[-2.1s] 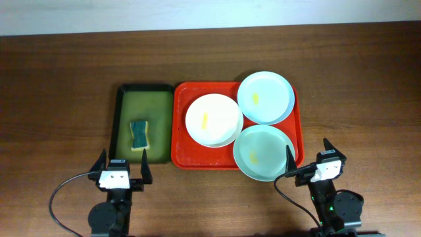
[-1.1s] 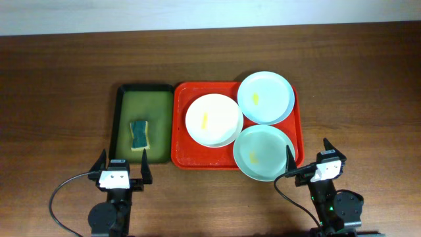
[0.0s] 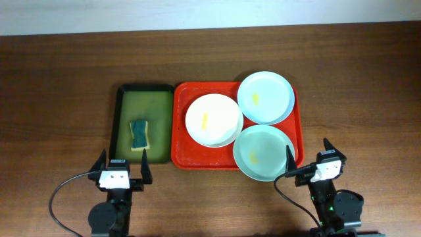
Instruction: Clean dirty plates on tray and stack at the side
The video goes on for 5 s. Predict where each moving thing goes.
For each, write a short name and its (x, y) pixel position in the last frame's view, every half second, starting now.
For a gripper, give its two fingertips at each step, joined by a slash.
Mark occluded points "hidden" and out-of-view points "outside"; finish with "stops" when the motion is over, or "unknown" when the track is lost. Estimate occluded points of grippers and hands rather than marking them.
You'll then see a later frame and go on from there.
robot's left gripper: (106, 150)/(142, 149) (106, 150)/(142, 149) (110, 149)/(146, 150) (112, 142)/(151, 151) (130, 121)/(140, 120) (127, 125)/(141, 123) (132, 131)/(143, 129) (130, 134)/(132, 134) (135, 133)/(145, 130) stops
robot's right gripper: (287, 145)/(323, 138) (287, 145)/(323, 138) (287, 145)/(323, 138) (287, 146)/(323, 138) (287, 146)/(323, 138) (287, 146)/(323, 138) (280, 148)/(315, 137) (250, 100)/(268, 97) (238, 119)/(244, 119) (245, 123)/(251, 124) (245, 121)/(250, 121)

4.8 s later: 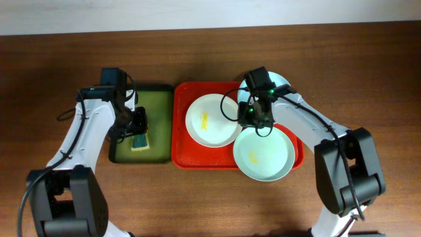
green and yellow sponge: (139, 136) (139, 136) (139, 136) (139, 136) (137, 115) (150, 105) (185, 109) (190, 116) (194, 125) (191, 127) (190, 128)
white plate: (214, 120) (214, 120) (214, 120) (212, 120) (208, 122) stops
robot's left gripper: (134, 132)/(145, 130) (134, 132)/(145, 129) (133, 133)/(145, 130) (134, 135)/(145, 133) (141, 137)/(141, 137) (133, 102)/(133, 102) (187, 102)/(187, 102) (194, 111)/(194, 111) (207, 123)/(207, 123) (193, 122)/(194, 122) (190, 116)/(200, 118)
robot's right gripper: (245, 122)/(250, 122) (243, 122)/(246, 122) (244, 122)/(246, 122) (243, 123)/(243, 123) (243, 123)/(243, 123) (236, 126)/(236, 126) (236, 127)/(236, 127) (236, 127)/(236, 127) (236, 128)/(236, 128) (233, 125)/(237, 125) (236, 124)/(237, 124)

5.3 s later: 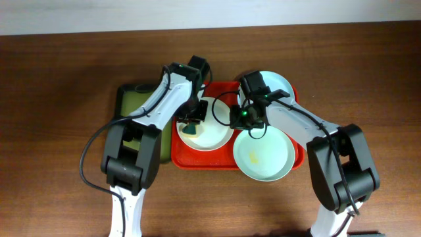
green and yellow sponge: (191, 128) (190, 124) (189, 121) (192, 126) (201, 132) (184, 120) (142, 115) (143, 123) (143, 123) (143, 123) hidden
white plate: (205, 124) (205, 124) (204, 124) (204, 127) (205, 128) (204, 128) (204, 128) (205, 125) (198, 113) (146, 101) (142, 106)
robot's left gripper: (189, 120)/(197, 121) (201, 120)/(201, 120) (192, 118)/(192, 118) (190, 124)/(190, 125) (199, 117)/(199, 117) (212, 120)/(212, 120) (143, 117)/(145, 117) (61, 74)/(98, 58) stops
robot's right gripper: (237, 124)/(237, 124) (236, 124)/(236, 124) (235, 125)/(235, 125) (235, 125)/(235, 125) (235, 125)/(235, 125) (235, 125)/(235, 125) (235, 125)/(235, 125) (232, 126)/(235, 127) (234, 104)/(234, 104) (165, 101)/(165, 101) (151, 112)/(151, 112)

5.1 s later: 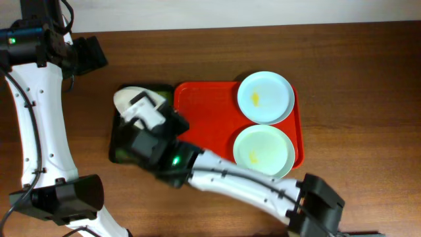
white plate: (141, 107) (300, 99) (330, 105) (329, 111) stops
pale green plate: (264, 153) (264, 153) (264, 153) (264, 153) (253, 151) (215, 139) (209, 135) stops
robot's right gripper: (163, 106)/(163, 106) (326, 91)/(326, 91) (370, 124)/(370, 124) (337, 125)/(352, 131) (290, 152)/(295, 153) (236, 147)/(236, 147) (199, 111)/(214, 111) (172, 125)/(179, 124) (171, 125)/(188, 122) (256, 121)/(268, 124) (243, 127)/(250, 130)

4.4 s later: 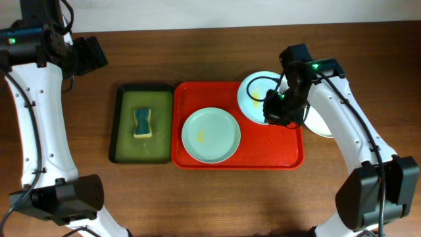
green and yellow sponge: (143, 123) (143, 123) (143, 123) (143, 123) (143, 123) (143, 123) (143, 123) (143, 123) (142, 124) (140, 118) (137, 108)
robot's left gripper: (62, 74)/(99, 58) (62, 74)/(99, 58) (62, 74)/(99, 58) (62, 74)/(99, 58) (62, 74)/(99, 58) (114, 117)/(145, 108) (137, 118)/(150, 116) (138, 120)/(151, 119) (139, 121)/(149, 120) (140, 113)/(140, 113) (139, 102)/(139, 102)
robot's right gripper: (265, 120)/(268, 121) (240, 125)/(248, 128) (243, 135)/(245, 136) (245, 138)/(248, 139) (241, 138)/(247, 139) (242, 138)/(244, 138) (242, 138)/(244, 138) (242, 138)/(244, 138) (242, 138)/(244, 138) (239, 138)/(248, 139) (242, 138)/(244, 138)

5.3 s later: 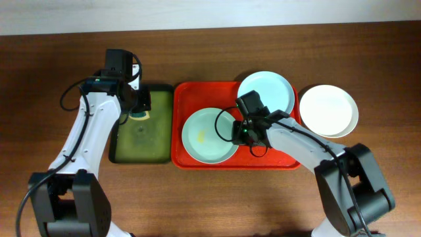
green and yellow sponge: (139, 108) (160, 116) (193, 131) (193, 137) (193, 137) (195, 138) (184, 138) (154, 133) (141, 131) stops
pale green plate: (210, 136) (208, 137) (208, 137) (208, 137) (208, 137) (208, 138) (207, 138) (207, 138) (209, 137) (204, 128) (157, 105)
robot's left gripper: (139, 103)/(139, 103) (158, 109)/(158, 109) (197, 126)/(197, 126) (197, 131)/(197, 131) (197, 129)/(197, 129) (196, 119)/(196, 119) (202, 130)/(202, 130) (141, 126)/(143, 126) (61, 90)/(95, 72) stops
robot's right gripper: (242, 138)/(244, 138) (239, 139)/(240, 139) (239, 139)/(239, 139) (239, 140)/(239, 140) (239, 140)/(239, 140) (235, 140)/(241, 141) (235, 141)/(240, 142) (228, 140)/(245, 142) (236, 142)/(242, 143) (241, 123)/(241, 123) (180, 91)/(180, 91)

